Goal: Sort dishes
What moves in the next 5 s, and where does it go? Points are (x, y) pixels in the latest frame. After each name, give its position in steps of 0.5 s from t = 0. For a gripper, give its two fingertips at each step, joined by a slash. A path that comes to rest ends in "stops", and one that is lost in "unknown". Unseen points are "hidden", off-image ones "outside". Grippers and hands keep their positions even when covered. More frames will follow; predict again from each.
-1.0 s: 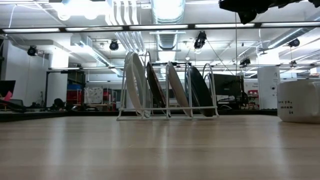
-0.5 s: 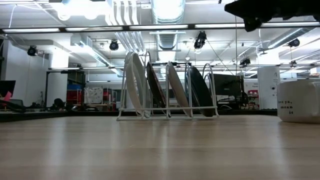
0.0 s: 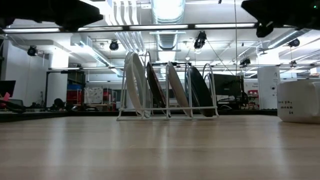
robot's left gripper: (105, 16)/(103, 10) (98, 36)/(100, 34) (93, 57)/(98, 57) (74, 62)/(75, 62) (72, 71)/(72, 71) (72, 73)/(72, 73) stops
robot's right gripper: (241, 5)/(241, 5) (257, 2)/(257, 2) (261, 3)/(261, 3) (258, 8)/(258, 8) (256, 15)/(256, 15) (256, 14)/(256, 14) (256, 14)/(256, 14) (257, 22)/(257, 22) (259, 30)/(259, 30) stops

